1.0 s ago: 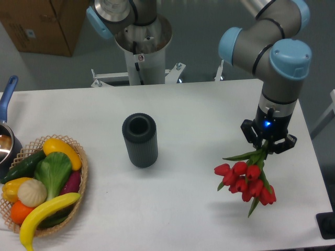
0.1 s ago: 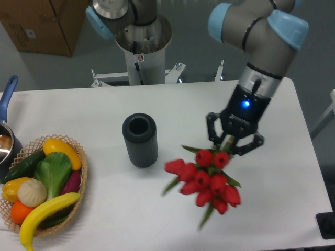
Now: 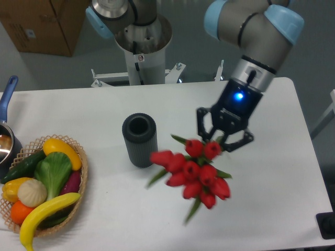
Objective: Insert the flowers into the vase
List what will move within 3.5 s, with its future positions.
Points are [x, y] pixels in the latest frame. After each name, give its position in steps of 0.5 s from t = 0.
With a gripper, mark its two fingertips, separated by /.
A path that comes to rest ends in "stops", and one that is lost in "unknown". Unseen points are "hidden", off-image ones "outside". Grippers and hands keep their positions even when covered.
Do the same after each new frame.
red tulip bouquet: [195, 172] [155, 118] [135, 90] [126, 86] [125, 95] [126, 106] [127, 116] [128, 122]
gripper: [202, 159]/[202, 159] [159, 126]/[159, 126] [136, 103]/[136, 103] [129, 101]/[129, 101] [128, 108]/[127, 106] [139, 121]/[128, 111] [153, 133]/[130, 112] [178, 124]/[152, 108]

